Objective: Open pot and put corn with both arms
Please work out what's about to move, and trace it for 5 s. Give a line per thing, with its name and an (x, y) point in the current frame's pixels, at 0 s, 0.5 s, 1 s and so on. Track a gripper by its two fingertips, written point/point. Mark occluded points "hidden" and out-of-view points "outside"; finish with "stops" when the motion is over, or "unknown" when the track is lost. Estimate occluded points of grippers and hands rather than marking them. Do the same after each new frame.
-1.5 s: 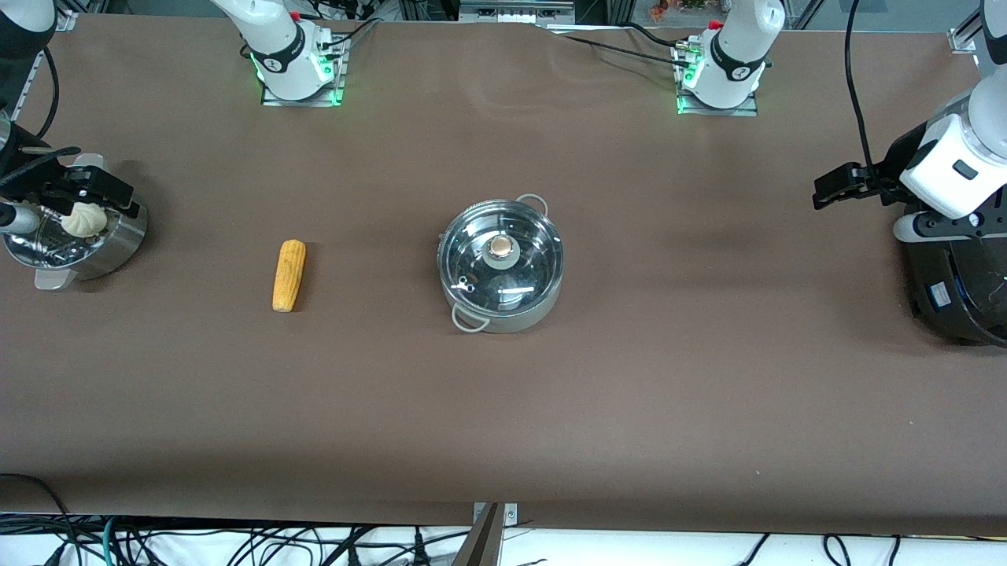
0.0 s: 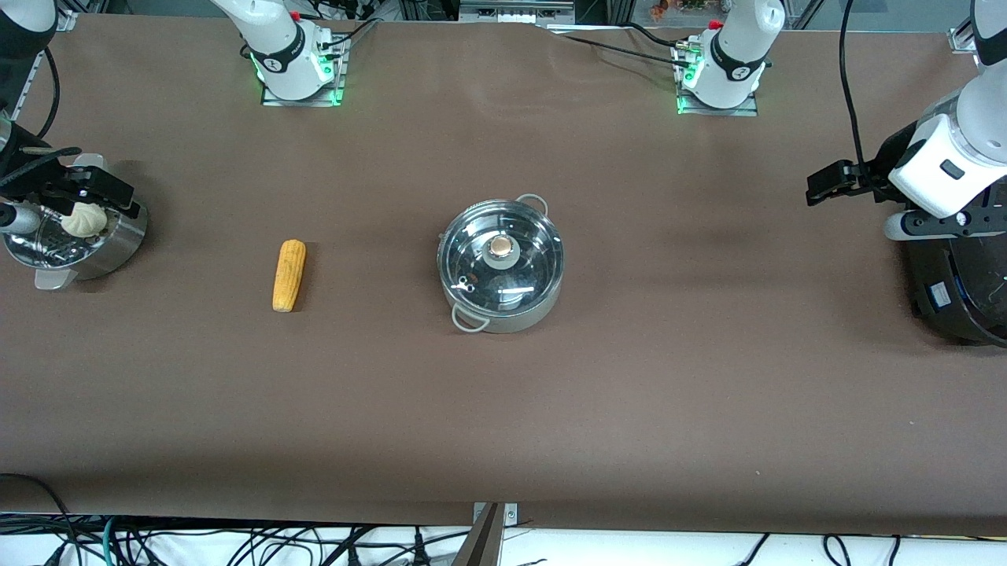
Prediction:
yellow corn cob: (290, 275) (290, 275) (290, 275) (290, 275) (290, 275) (290, 274) (296, 268) (301, 262) (418, 249) (492, 267) (516, 274)
glass pot lid with knob: (500, 255) (500, 255) (500, 255) (500, 255) (500, 255) (504, 255) (535, 255) (566, 256) (710, 251) (735, 260) (728, 264)
robot's left gripper: (811, 198)/(873, 195) (808, 198)/(869, 194) (693, 214)/(750, 207) (531, 240)/(581, 231) (483, 252)/(529, 242) (480, 258)/(522, 249) (489, 258)/(513, 252) (540, 257)/(567, 252) (723, 256)/(750, 256) (739, 267)/(761, 269) (719, 262)/(740, 264)
robot's right gripper: (74, 210)/(134, 213) (79, 211)/(138, 213) (192, 248)/(242, 248) (249, 258)/(291, 268) (268, 261)/(305, 267) (281, 265)/(299, 268) (272, 266)/(291, 268) (285, 252)/(300, 254) (414, 230)/(428, 230) (498, 256)/(509, 256) (499, 266)/(526, 266)

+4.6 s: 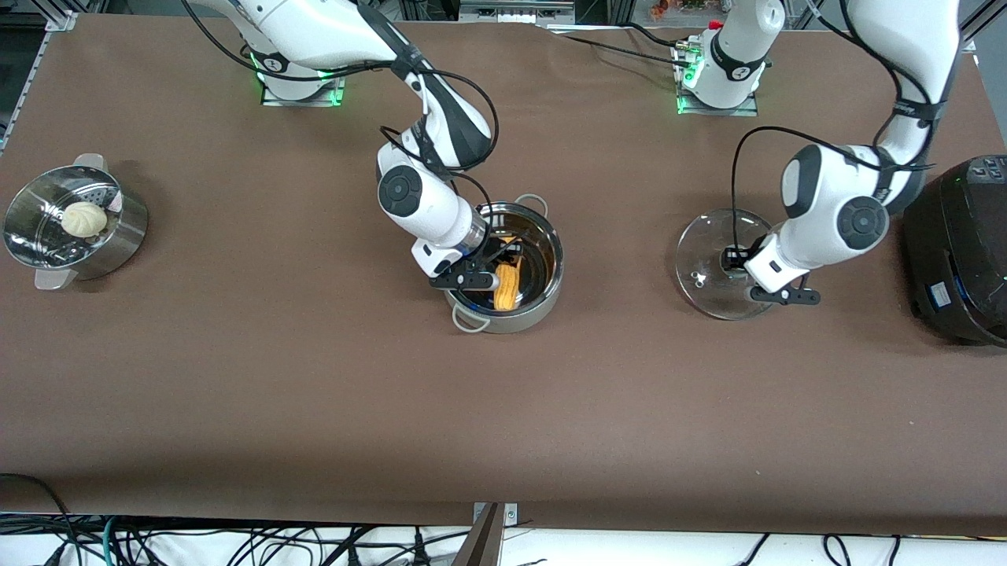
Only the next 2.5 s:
robot's left gripper: (727, 266)/(748, 267) (717, 262)/(745, 265) (763, 262)/(810, 272) (841, 217)/(902, 219) (856, 205)/(919, 202) (856, 205)/(919, 201)
robot's right gripper: (503, 263)/(514, 263) (496, 267)/(531, 267) (441, 262)/(487, 263) (246, 272)/(303, 270) (109, 226)/(166, 226) (81, 200)/(138, 204)

